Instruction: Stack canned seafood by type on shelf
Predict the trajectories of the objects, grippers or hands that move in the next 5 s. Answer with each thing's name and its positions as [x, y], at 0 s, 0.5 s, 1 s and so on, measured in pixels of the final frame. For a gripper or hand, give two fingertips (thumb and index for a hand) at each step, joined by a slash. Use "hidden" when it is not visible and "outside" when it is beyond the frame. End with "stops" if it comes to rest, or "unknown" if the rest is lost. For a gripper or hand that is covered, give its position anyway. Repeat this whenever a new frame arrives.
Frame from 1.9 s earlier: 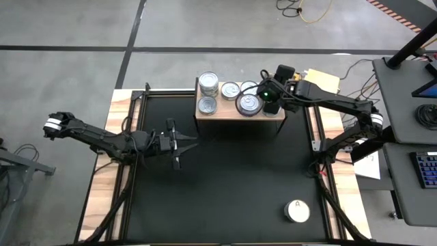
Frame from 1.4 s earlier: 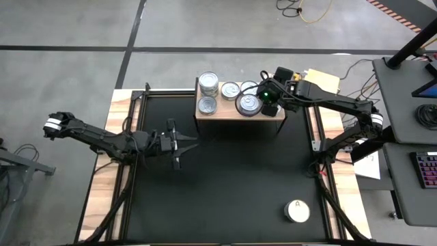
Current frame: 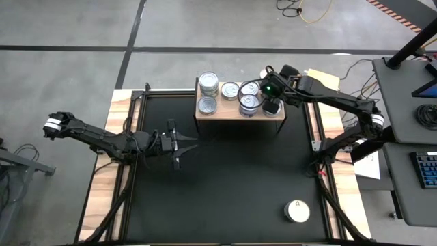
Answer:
round can with pale pull-tab lid: [269, 78] [262, 80] [254, 81] [249, 83] hidden hidden hidden hidden hidden [248, 83] [248, 83]
right gripper: [266, 88]/[269, 73] [261, 89]/[264, 74] [257, 90]/[259, 75] [252, 91]/[253, 76] [242, 93]/[244, 78] [242, 93]/[244, 78] [241, 93]/[243, 79] [241, 93]/[243, 78] [241, 92]/[243, 77] [243, 89]/[245, 76] [243, 87]/[246, 75]

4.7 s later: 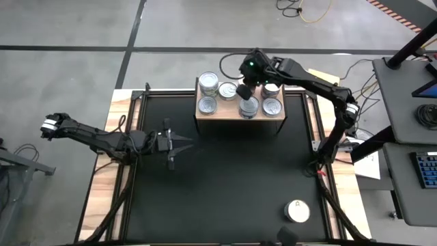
left gripper: [193, 139]/[193, 145] [193, 139]/[193, 145] [193, 139]/[193, 145] [193, 139]/[193, 145] [193, 139]/[193, 145] [193, 139]/[193, 145] [198, 138]/[198, 144] [202, 136]/[202, 143] [219, 126]/[219, 131] [234, 99]/[232, 106] [240, 94]/[237, 101]
right gripper: [244, 87]/[247, 74] [242, 87]/[246, 75] [240, 87]/[245, 76] [239, 88]/[244, 77] [239, 88]/[244, 77] [240, 89]/[244, 78] [248, 90]/[251, 78] [256, 91]/[258, 78] [264, 97]/[265, 85] [271, 101]/[273, 90] [272, 103]/[274, 91]

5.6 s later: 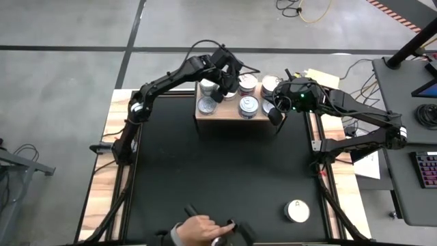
right gripper: [272, 103]/[274, 92] [272, 103]/[274, 92] [272, 104]/[273, 92] [271, 104]/[272, 92] [271, 104]/[272, 92] [271, 104]/[272, 92] [271, 104]/[272, 92] [266, 99]/[267, 90] [258, 92]/[260, 86] [255, 91]/[257, 85] [253, 91]/[256, 84]

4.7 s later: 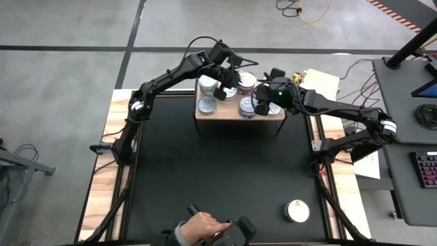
right gripper: [253, 91]/[256, 84] [253, 91]/[256, 84] [253, 91]/[256, 84] [252, 93]/[255, 86] [249, 94]/[252, 87] [249, 91]/[252, 85] [256, 78]/[258, 72] [258, 70]/[259, 64] [256, 71]/[258, 66] [255, 73]/[256, 67] [254, 75]/[255, 69]
operator's left hand: [213, 234]/[231, 223] [212, 233]/[230, 222] [212, 233]/[230, 222] [211, 234]/[228, 223] [212, 234]/[228, 222] [206, 233]/[222, 221] [199, 234]/[213, 223] [202, 234]/[218, 224] [204, 234]/[220, 223] [206, 235]/[223, 224] [207, 236]/[224, 225]

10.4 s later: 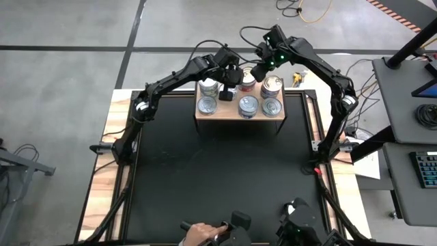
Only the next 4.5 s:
round can with pale pull-tab lid: [248, 76] [248, 76] [249, 77] [249, 76] [251, 76] [254, 77] [257, 77] [260, 78] [263, 79] [265, 79]
left gripper: [244, 76]/[240, 84] [244, 76]/[240, 84] [244, 77]/[241, 85] [245, 76]/[242, 84] [247, 76]/[244, 85] [250, 78]/[247, 87] [253, 79]/[249, 88] [255, 80]/[252, 89] [258, 81]/[255, 89] [260, 82]/[257, 89]
right gripper: [255, 76]/[257, 70] [255, 76]/[257, 70] [256, 77]/[257, 70] [257, 76]/[258, 69] [259, 76]/[260, 69] [262, 76]/[263, 70] [265, 77]/[266, 71] [268, 78]/[269, 72] [271, 79]/[272, 73] [272, 81]/[274, 75]
operator's left hand: [212, 238]/[227, 227] [212, 238]/[228, 228] [213, 239]/[229, 228] [214, 241]/[229, 230] [216, 242]/[232, 232] [220, 244]/[237, 235] [224, 245]/[241, 238] [228, 245]/[245, 240] [231, 245]/[249, 241] [233, 245]/[250, 242]

